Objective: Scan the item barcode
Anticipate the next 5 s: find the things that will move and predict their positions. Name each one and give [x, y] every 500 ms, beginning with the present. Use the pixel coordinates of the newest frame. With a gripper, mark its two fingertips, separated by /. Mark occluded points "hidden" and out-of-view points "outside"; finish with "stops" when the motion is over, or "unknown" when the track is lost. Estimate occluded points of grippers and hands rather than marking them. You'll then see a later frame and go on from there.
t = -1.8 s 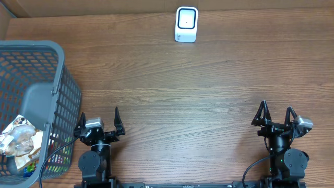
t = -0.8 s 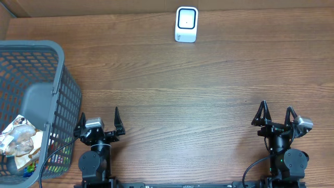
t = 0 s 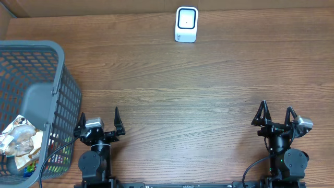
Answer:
beige and brown snack pouch: [22, 142] [22, 142] hidden hidden hidden [22, 142] [22, 142] [22, 142] [30, 87] [98, 58] [199, 89]
robot's left gripper: [87, 114]/[114, 109] [88, 112]/[116, 108] [81, 102]/[112, 100] [83, 85]/[115, 84] [89, 57]/[117, 55] [1, 119]/[26, 87] [13, 162]/[21, 131] [28, 156]/[35, 137] [16, 118]/[16, 118] [83, 37]/[83, 37] [161, 74]/[161, 74]
robot's right gripper: [262, 102]/[287, 107] [258, 103]/[283, 105] [256, 103]/[285, 98] [251, 87]/[279, 81] [244, 63]/[269, 56] [239, 67]/[262, 63] [234, 63]/[255, 63] [234, 63]/[254, 63] [234, 61]/[255, 60] stops

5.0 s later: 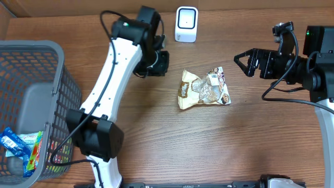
beige and brown snack pouch: [204, 91] [204, 91] [204, 91] [196, 91] [177, 92] [173, 93] stops
robot's left gripper: [162, 74]/[163, 74] [153, 62]/[168, 61] [167, 74]/[188, 74] [187, 87]/[187, 87] [149, 92]/[151, 92] [138, 62]/[158, 62] [3, 110]/[33, 80] [23, 169]/[33, 136] [45, 170]/[53, 142] [41, 157]/[46, 132] [50, 148]/[56, 124]

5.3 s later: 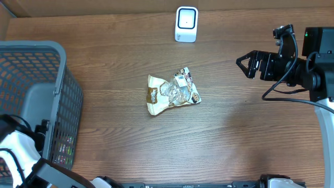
green Haribo candy bag: [51, 148] [49, 144] [37, 127] [30, 103] [60, 65] [121, 79] [140, 108] stops
robot's left gripper: [53, 156]/[61, 130] [59, 145]/[59, 145] [34, 126]/[34, 126] [21, 105]/[21, 105] [72, 62]/[72, 62] [130, 78]/[130, 78] [133, 103]/[147, 100] [103, 58]/[122, 52] outside/[16, 104] [17, 154]/[27, 132] [9, 155]/[20, 128]

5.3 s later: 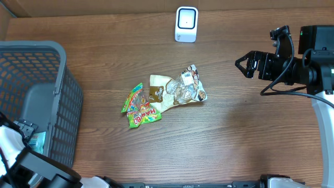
blue cookie packet: hidden [22, 149] [24, 91] [79, 42] [163, 91] [185, 122] stops
light teal packet: [27, 144] [31, 141] [35, 133] [39, 128] [39, 128] [39, 128] [39, 128] [39, 128] [39, 128] [39, 128] hidden
robot's left gripper: [13, 155]/[27, 132] [24, 144]/[24, 144] [13, 99]/[13, 99] [83, 42]/[83, 42] [169, 92]/[169, 92] [179, 113]/[186, 116] [154, 64]/[162, 64] [9, 108]/[33, 80] [28, 134]/[40, 108] [36, 138]/[46, 113] [45, 128]/[45, 127]

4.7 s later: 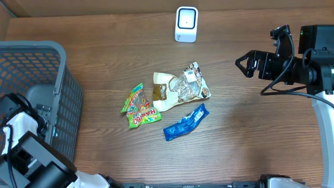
light teal packet: [39, 128] hidden [35, 70] [97, 55] [148, 81] [164, 109] [166, 114] stops
robot's left gripper: [41, 138]/[49, 116] [47, 126]/[47, 125] [21, 65]/[21, 64] [110, 57]/[111, 57] [159, 94]/[160, 94] [160, 110]/[172, 112] [133, 54]/[151, 54] [99, 48]/[130, 42] [100, 50]/[132, 43] [95, 48]/[127, 42] [95, 49]/[126, 42]
robot's right gripper: [236, 64]/[259, 66] [236, 64]/[259, 66] [236, 64]/[259, 66] [236, 65]/[259, 66] [236, 66]/[259, 68] [236, 66]/[259, 68] [233, 70]/[254, 74] [203, 90]/[221, 96] [167, 105]/[184, 107] [183, 87]/[196, 92] [176, 89]/[193, 101]

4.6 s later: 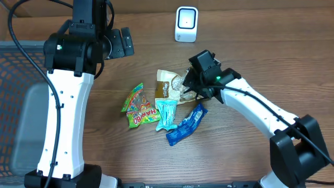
beige and brown snack pouch: [183, 87] [181, 81] [186, 77] [193, 76] [191, 73] [186, 71] [186, 76] [189, 79] [191, 82] [191, 83] [185, 88]
robot's right gripper: [186, 82]/[198, 88] [174, 86]/[190, 99] [188, 83]/[195, 88] [200, 78]/[220, 83] [199, 71]/[211, 83] [195, 78]/[195, 78] [199, 77]/[199, 77] [204, 77]/[216, 84] [198, 77]/[212, 88] [204, 76]/[209, 80] [190, 77]/[192, 79]

